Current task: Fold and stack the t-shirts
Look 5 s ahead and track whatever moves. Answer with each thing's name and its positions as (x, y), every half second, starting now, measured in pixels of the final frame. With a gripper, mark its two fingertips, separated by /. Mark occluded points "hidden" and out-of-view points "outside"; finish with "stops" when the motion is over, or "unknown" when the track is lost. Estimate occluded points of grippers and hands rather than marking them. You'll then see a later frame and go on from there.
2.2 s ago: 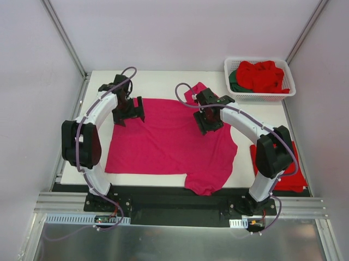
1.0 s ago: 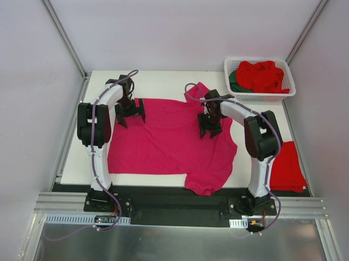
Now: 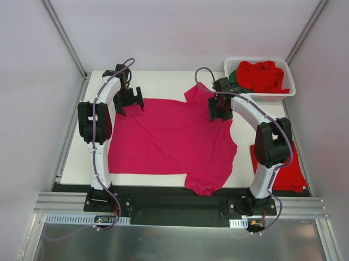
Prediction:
magenta t-shirt: (176, 140) (176, 140) (176, 140) (176, 139) (176, 137) (176, 136) (175, 135) (172, 135) stops
left gripper: (125, 116)/(143, 111) (124, 115)/(141, 109) (122, 114)/(138, 107) (122, 112)/(137, 104) (123, 108)/(138, 101) (124, 106)/(138, 99) (122, 106)/(135, 98) (117, 106)/(131, 97) (114, 107)/(128, 98) stops
right gripper: (212, 121)/(223, 120) (211, 119)/(222, 119) (211, 117)/(221, 118) (211, 115)/(220, 116) (209, 112)/(219, 114) (207, 108)/(217, 110) (204, 104)/(214, 107) (201, 106)/(211, 108) (198, 100)/(210, 102) (197, 102)/(211, 103) (197, 112)/(211, 112)

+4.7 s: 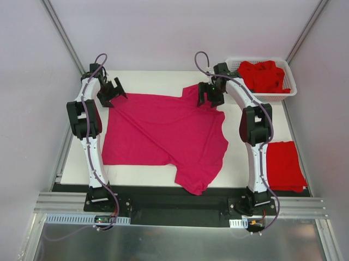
magenta t-shirt: (170, 134) (169, 134) (168, 132) (167, 130) (167, 130) (167, 130) (167, 130) (167, 130) (167, 129) stops
left gripper: (113, 107)/(128, 98) (113, 107)/(127, 99) (112, 107)/(125, 99) (111, 103)/(126, 95) (119, 96)/(136, 89) (127, 133)/(145, 127) (128, 135)/(146, 129) (130, 111)/(147, 106) (130, 113)/(148, 107) (131, 114)/(148, 109) (131, 115)/(149, 110)
right gripper: (197, 106)/(211, 107) (196, 111)/(209, 112) (192, 108)/(205, 108) (190, 108)/(204, 108) (185, 115)/(200, 112) (186, 124)/(202, 121) (192, 142)/(208, 138) (190, 112)/(204, 110) (188, 107)/(202, 105) (186, 102)/(200, 101) (184, 98)/(198, 98)

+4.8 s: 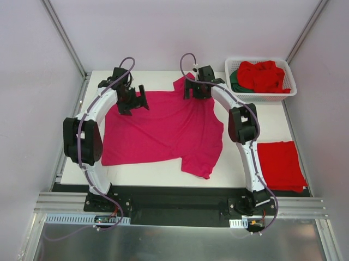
left gripper: (131, 115)/(149, 110) (131, 115)/(149, 110) (131, 116)/(149, 111) (131, 116)/(149, 111) (130, 118)/(148, 113) (130, 118)/(148, 113) (127, 119)/(146, 115) (122, 121)/(141, 117) (119, 123)/(139, 121) stops
right gripper: (184, 99)/(198, 98) (183, 97)/(198, 98) (183, 96)/(197, 97) (182, 92)/(195, 95) (181, 87)/(194, 92) (181, 86)/(194, 90) (186, 100)/(200, 99) (196, 121)/(208, 115) (200, 133)/(212, 127) (199, 139)/(212, 133) (200, 141)/(214, 135)

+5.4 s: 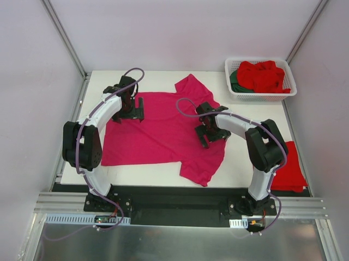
left gripper: (121, 123)/(141, 122) (125, 125)/(145, 125) (127, 134)/(148, 135) (129, 145)/(149, 147) (130, 152)/(149, 155) (129, 154)/(149, 157) (122, 154)/(141, 158) (114, 162)/(135, 160) (110, 145)/(131, 142) (107, 128)/(128, 123) (109, 121)/(130, 117)
right gripper: (207, 148)/(220, 141) (204, 153)/(217, 147) (202, 167)/(215, 162) (202, 181)/(215, 176) (201, 194)/(213, 190) (195, 204)/(208, 203) (197, 205)/(210, 203) (200, 197)/(210, 189) (199, 195)/(209, 186) (198, 192)/(208, 184) (197, 190)/(207, 182)

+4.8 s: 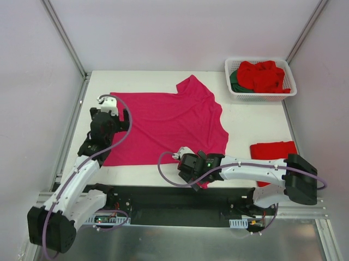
left gripper: (105, 115)/(125, 109) (111, 126)/(131, 123) (106, 125)/(127, 122) (105, 126)/(125, 123) (104, 127)/(124, 124) (103, 127)/(124, 124) (103, 127)/(124, 124) (103, 117)/(124, 114) (108, 97)/(127, 102) (118, 134)/(123, 158) (119, 138)/(119, 168)
right gripper: (197, 190)/(207, 182) (195, 188)/(206, 180) (194, 187)/(205, 179) (193, 187)/(204, 178) (192, 186)/(202, 178) (190, 184)/(201, 175) (189, 178)/(199, 169) (189, 174)/(200, 165) (190, 172)/(200, 164) (191, 174)/(202, 165) (194, 175)/(203, 166)

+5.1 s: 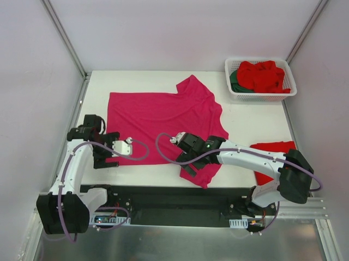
left gripper: (119, 134)/(118, 164) (119, 104)/(120, 132) (120, 74)/(122, 100) (123, 75)/(125, 98) (123, 73)/(125, 97) (121, 82)/(125, 107) (119, 91)/(125, 118) (117, 100)/(125, 129) (117, 114)/(123, 142) (116, 127)/(122, 155) (116, 133)/(121, 160)
right gripper: (194, 176)/(204, 166) (193, 176)/(203, 167) (192, 176)/(202, 167) (192, 176)/(202, 166) (191, 176)/(202, 166) (192, 177)/(202, 168) (193, 179)/(202, 170) (193, 182)/(202, 172) (194, 188)/(203, 178) (194, 194)/(203, 184) (195, 195)/(203, 186)

